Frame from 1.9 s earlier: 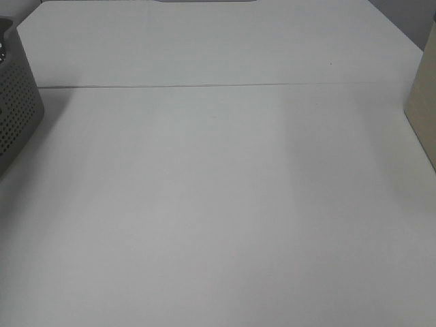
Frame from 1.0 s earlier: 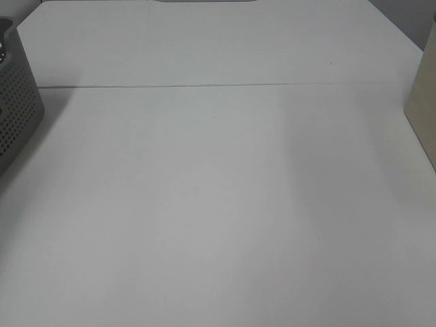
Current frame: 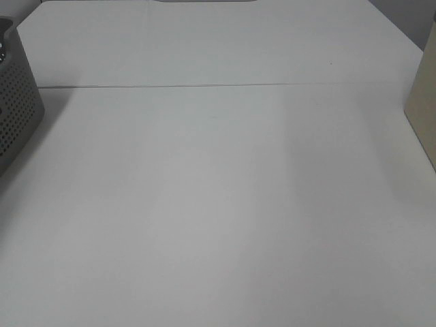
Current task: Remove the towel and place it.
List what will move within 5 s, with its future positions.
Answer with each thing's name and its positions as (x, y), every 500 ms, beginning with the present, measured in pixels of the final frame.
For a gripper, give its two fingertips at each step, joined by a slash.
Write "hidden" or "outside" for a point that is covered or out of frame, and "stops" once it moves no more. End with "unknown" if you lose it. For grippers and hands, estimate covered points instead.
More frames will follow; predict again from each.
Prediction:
dark grey towel: hidden hidden hidden hidden hidden hidden (66, 53) (120, 60) (129, 67) (134, 69) (140, 70)
right gripper: outside outside outside outside outside outside outside (391, 192)/(401, 178) (285, 132)/(303, 108) (222, 123)/(236, 111) (212, 124)/(221, 119)

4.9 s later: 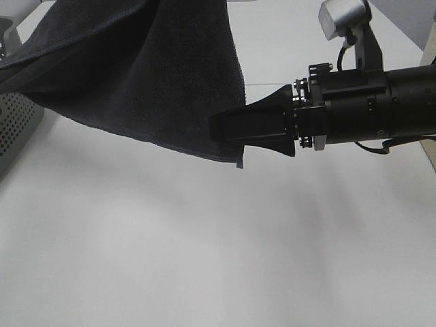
dark grey towel: (138, 69) (145, 71) (146, 71) (149, 69) (176, 65) (235, 63) (265, 70) (246, 62) (224, 56) (212, 50) (210, 44)
right gripper: (210, 128)/(221, 123) (216, 113)/(221, 109) (218, 115)/(222, 111) (223, 110)/(225, 106) (250, 95)/(251, 91) outside outside outside outside outside outside

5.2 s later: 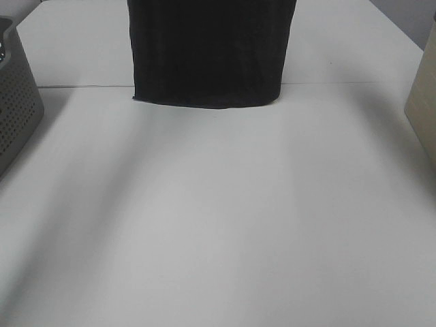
dark grey towel: (210, 42) (211, 44) (205, 45) (203, 48) (218, 59) (215, 73) (216, 106) (221, 179) (216, 211) (211, 232) (211, 232)
left gripper: outside outside outside outside outside outside (46, 108)/(52, 102) (45, 239)/(50, 233) (45, 294)/(50, 289) outside outside
right gripper: outside outside outside outside outside outside (393, 53)/(388, 47) (393, 168)/(387, 162) (399, 238)/(394, 233) outside outside

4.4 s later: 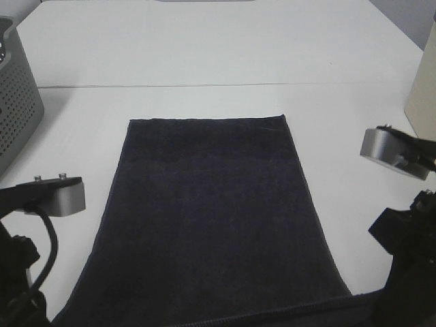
left gripper: outside outside outside outside outside outside (103, 233)/(150, 253) (53, 129)/(103, 140) (29, 116)/(78, 115) (74, 119)/(115, 114) (104, 125)/(139, 116)
right gripper: outside outside outside outside outside outside (373, 247)/(331, 247) (369, 124)/(329, 119) (365, 99)/(328, 90) (339, 105)/(306, 96) (325, 121)/(297, 110)

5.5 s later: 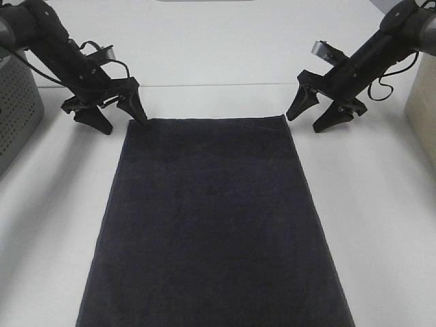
left gripper: (108, 134)/(144, 123) (119, 134)/(153, 124) (131, 133)/(161, 125) (150, 128)/(161, 126) (148, 131)/(159, 128) (133, 132)/(158, 127) (101, 129)/(141, 120) (99, 130)/(136, 116) (112, 130)/(146, 112) (145, 134)/(180, 117) (160, 137)/(176, 130)
right gripper: (316, 131)/(290, 120) (297, 128)/(271, 118) (279, 125)/(256, 118) (274, 127)/(267, 124) (272, 127)/(267, 124) (282, 127)/(265, 123) (320, 124)/(288, 118) (325, 125)/(295, 113) (313, 124)/(285, 112) (284, 125)/(259, 117) (271, 126)/(260, 123)

